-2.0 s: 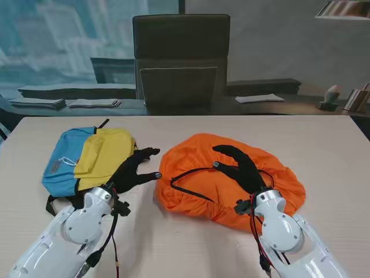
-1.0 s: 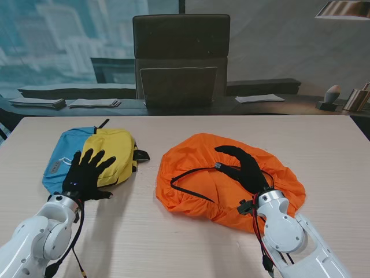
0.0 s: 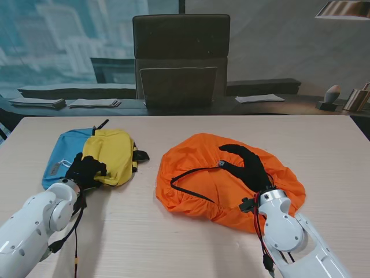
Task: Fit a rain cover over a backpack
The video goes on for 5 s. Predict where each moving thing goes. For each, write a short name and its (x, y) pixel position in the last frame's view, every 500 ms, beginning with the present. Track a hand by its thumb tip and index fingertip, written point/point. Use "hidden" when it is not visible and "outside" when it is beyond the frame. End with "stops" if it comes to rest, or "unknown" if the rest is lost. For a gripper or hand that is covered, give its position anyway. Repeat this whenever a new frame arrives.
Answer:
blue and yellow backpack: (90, 160) (90, 162) (94, 152) (88, 151) (82, 144) (113, 119) (150, 142) (169, 153) (180, 173) (181, 179) (177, 178)
orange rain cover: (228, 182) (228, 182) (228, 182) (194, 185) (187, 192) (184, 195) (185, 195) (185, 194) (185, 194) (184, 194) (180, 191)
left hand: (101, 184)/(105, 173) (97, 159)/(95, 144) (94, 144)/(87, 129) (86, 136)/(80, 122) (78, 108)/(73, 97) (105, 84)/(99, 71) (142, 101)/(138, 89) (173, 122)/(169, 111) (192, 165)/(194, 154) (189, 192)/(195, 177) (186, 197)/(191, 182)
right hand: (220, 163)/(220, 148) (205, 178)/(206, 170) (188, 182)/(191, 175) (146, 189)/(147, 182) (146, 174)/(145, 164) (195, 172)/(199, 156) (219, 184)/(225, 161) (229, 179)/(221, 151) (227, 176)/(219, 153) (222, 175)/(213, 154) (216, 171)/(209, 151)

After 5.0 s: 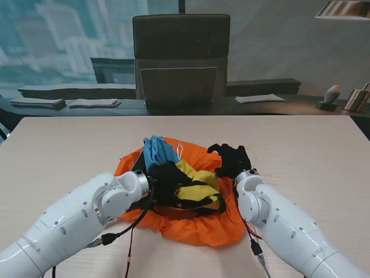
blue and yellow backpack: (177, 178) (164, 174) (152, 169) (152, 169) (152, 169) (153, 168) (153, 168) (153, 168) (153, 168) (153, 168) (161, 170)
orange rain cover: (180, 191) (172, 188) (158, 182) (158, 182) (159, 183) (167, 185) (168, 182) (166, 182) (166, 186) (166, 186) (175, 182)
left hand: (186, 197)/(191, 182) (168, 186)/(175, 173) (157, 179)/(165, 165) (157, 179)/(165, 164) (157, 179)/(166, 164) (158, 179)/(166, 164) (158, 179)/(166, 164) (158, 179)/(166, 165) (158, 179)/(166, 165) (158, 179)/(166, 165) (166, 185)/(176, 171)
right hand: (216, 171)/(209, 151) (225, 175)/(219, 166) (219, 193)/(205, 183) (207, 197)/(196, 178) (216, 203)/(205, 191) (223, 199)/(215, 196) (226, 186)/(217, 183) (225, 183)/(217, 181) (226, 199)/(206, 195) (227, 210)/(213, 204) (224, 190)/(216, 175)

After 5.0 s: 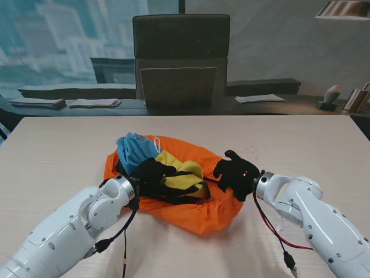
blue and yellow backpack: (161, 170) (166, 170) (165, 171) (158, 173) (150, 173) (158, 173) (160, 176) (158, 175) (160, 173) (174, 179) (187, 185)
orange rain cover: (175, 182) (176, 179) (176, 177) (173, 180) (166, 182) (168, 180) (175, 181) (175, 182) (175, 180) (189, 181) (199, 185)
left hand: (166, 185)/(176, 171) (177, 194)/(187, 177) (179, 194)/(190, 183) (173, 199)/(181, 188) (165, 197)/(170, 182) (178, 198)/(183, 190) (177, 203)/(186, 188) (170, 200)/(175, 180) (148, 180)/(151, 162) (158, 190)/(161, 179) (166, 199)/(170, 189)
right hand: (224, 190)/(216, 175) (220, 173)/(209, 166) (208, 163)/(198, 152) (206, 171)/(200, 164) (204, 178)/(199, 170) (203, 162)/(197, 153) (200, 175)/(198, 167) (197, 186)/(194, 178) (201, 183)/(197, 174) (209, 174)/(204, 160) (229, 173)/(215, 153)

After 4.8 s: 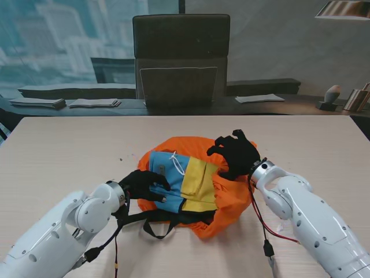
blue and yellow backpack: (185, 185) (190, 186) (204, 188) (208, 196) (208, 204) (211, 206) (211, 206) (215, 210) (217, 211) (218, 212) (220, 213)
orange rain cover: (197, 184) (202, 185) (216, 186) (226, 188) (227, 190) stops
left hand: (165, 199)/(169, 189) (167, 199)/(172, 188) (174, 195)/(179, 186) (167, 181)/(168, 173) (157, 177)/(160, 162) (161, 172)/(170, 148) (174, 174)/(182, 157) (174, 179)/(177, 169) (166, 183)/(169, 174) (157, 186)/(160, 178) (149, 189)/(151, 182)
right hand: (220, 174)/(208, 153) (244, 172)/(225, 151) (234, 170)/(221, 148) (201, 177)/(200, 148) (191, 190)/(191, 163) (198, 191)/(193, 175) (199, 188)/(194, 176) (200, 190)/(192, 170) (202, 195)/(194, 175) (205, 200)/(197, 183) (207, 206)/(199, 190)

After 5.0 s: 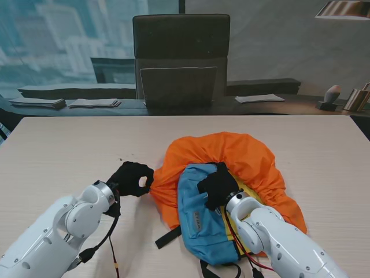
blue and yellow backpack: (220, 213) (220, 213) (220, 214) (221, 214) (224, 208) (228, 200) (232, 192) (232, 193) (232, 193) (234, 189) (235, 180)
orange rain cover: (229, 189) (229, 189) (229, 189) (229, 191) (230, 188) (230, 181) (229, 175) (228, 175) (228, 176) (229, 174) (229, 169)
left hand: (149, 189)/(151, 182) (161, 188)/(166, 171) (170, 183)/(175, 164) (167, 170)/(169, 158) (164, 164)/(166, 154) (165, 165)/(166, 155) (167, 167)/(166, 156) (164, 169)/(163, 159) (163, 169)/(162, 159) (161, 172)/(160, 162) (161, 175)/(162, 166)
right hand: (207, 206)/(199, 190) (206, 205)/(198, 192) (205, 205)/(197, 194) (208, 205)/(200, 194) (212, 196)/(205, 183) (213, 182)/(208, 168) (211, 171)/(209, 154) (202, 189)/(204, 164) (198, 213)/(202, 180) (202, 220)/(201, 191) (209, 209)/(203, 187)

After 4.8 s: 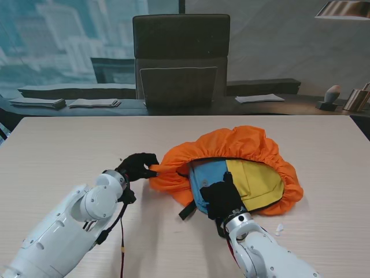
blue and yellow backpack: (236, 183) (234, 176) (232, 172) (228, 173) (227, 173) (227, 173) (225, 174) (222, 177) (218, 179) (216, 182) (218, 184)
orange rain cover: (229, 170) (229, 167) (228, 166) (225, 167) (224, 167) (223, 167) (220, 170) (216, 173) (214, 171) (210, 173) (210, 174)
left hand: (158, 174)/(158, 164) (165, 177)/(167, 168) (169, 180)/(176, 171) (167, 185)/(182, 172) (171, 185)/(180, 168) (172, 186)/(180, 169) (164, 191)/(175, 178) (158, 194)/(165, 180) (163, 183)/(169, 170) (158, 189)/(167, 172) (165, 205)/(183, 176)
right hand: (209, 215)/(202, 192) (209, 200)/(205, 181) (206, 190)/(205, 173) (202, 186)/(200, 170) (200, 186)/(198, 171) (200, 186)/(199, 171) (199, 184)/(198, 169) (195, 182)/(193, 168) (184, 182)/(184, 168) (186, 178)/(187, 163) (214, 186)/(213, 175)

